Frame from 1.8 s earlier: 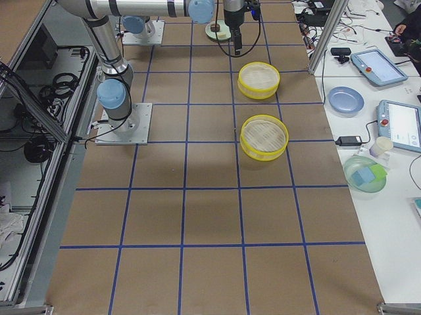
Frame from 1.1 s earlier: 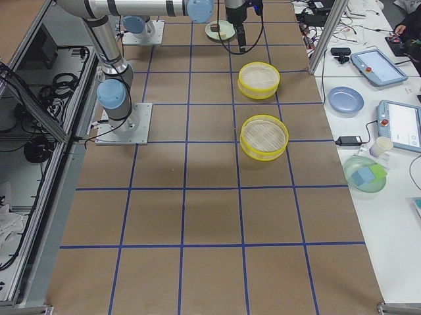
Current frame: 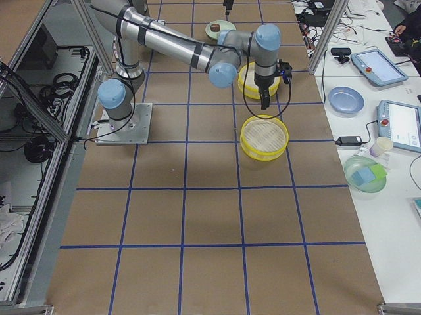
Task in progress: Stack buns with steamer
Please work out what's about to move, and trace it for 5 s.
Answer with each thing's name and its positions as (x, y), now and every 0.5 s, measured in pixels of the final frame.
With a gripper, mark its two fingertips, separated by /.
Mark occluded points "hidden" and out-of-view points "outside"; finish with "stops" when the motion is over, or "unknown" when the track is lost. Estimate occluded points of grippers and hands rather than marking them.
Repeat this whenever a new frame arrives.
yellow steamer tray: (264, 137) (264, 137) (264, 137) (264, 137) (263, 136) (263, 136) (263, 135) (263, 128) (263, 120) (264, 112) (264, 104)
pale bun: hidden hidden (223, 33) (223, 33) (230, 31) (237, 29) (245, 26) hidden hidden hidden hidden
robot's left gripper: (224, 8)/(226, 16) (224, 19)/(226, 27) (224, 26)/(226, 34) (220, 30)/(222, 37) (221, 34)/(222, 36) (230, 31)/(230, 31) (245, 26)/(245, 26) (256, 36)/(257, 36) (258, 54)/(258, 54) (256, 62)/(258, 62) (255, 59)/(261, 59)
robot's right gripper: (261, 92)/(263, 108) (263, 135)/(266, 153) (265, 144)/(269, 161) (267, 147)/(270, 163) (267, 147)/(269, 158) (267, 152)/(268, 155) (268, 152)/(269, 153) (269, 145)/(269, 146) (267, 135)/(267, 137) (268, 125)/(268, 126) (268, 117)/(268, 118)

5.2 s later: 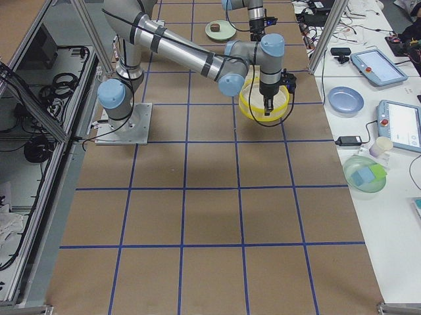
yellow steamer tray: (264, 100) (264, 89) (264, 73) stops
robot's left gripper: (256, 55)/(262, 56) (255, 23)/(259, 29) outside/(248, 4) (231, 4)/(232, 12) (221, 15)/(221, 23) (218, 22)/(218, 30) (217, 24)/(216, 31) (218, 24)/(216, 31) (220, 28)/(220, 31) (229, 26)/(229, 26) (247, 24)/(247, 25)
robot's right gripper: (267, 114)/(268, 116) (265, 100)/(265, 101) (261, 84)/(260, 86) (257, 82)/(257, 83) (257, 83)/(256, 84) (257, 83)/(257, 84) (257, 84)/(256, 85) (257, 83)/(256, 87) (260, 73)/(256, 83) (248, 52)/(246, 65) (233, 36)/(234, 49)

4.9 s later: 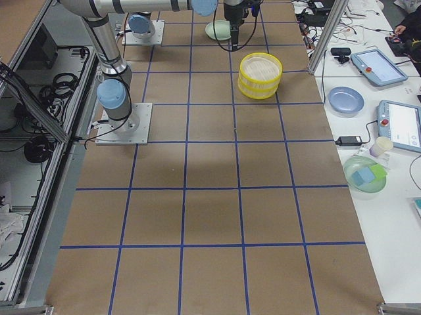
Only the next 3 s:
brown bun: hidden (261, 27) (261, 39) (261, 53) (261, 62) stops
robot's left gripper: (245, 24)/(245, 25) (262, 27)/(263, 27) (264, 39)/(265, 39) (261, 51)/(264, 50) (261, 42)/(270, 39) (260, 24)/(265, 26) outside/(246, 5)
robot's right gripper: (233, 37)/(234, 50) (231, 33)/(233, 46) (231, 32)/(233, 45) (226, 35)/(228, 48) stops

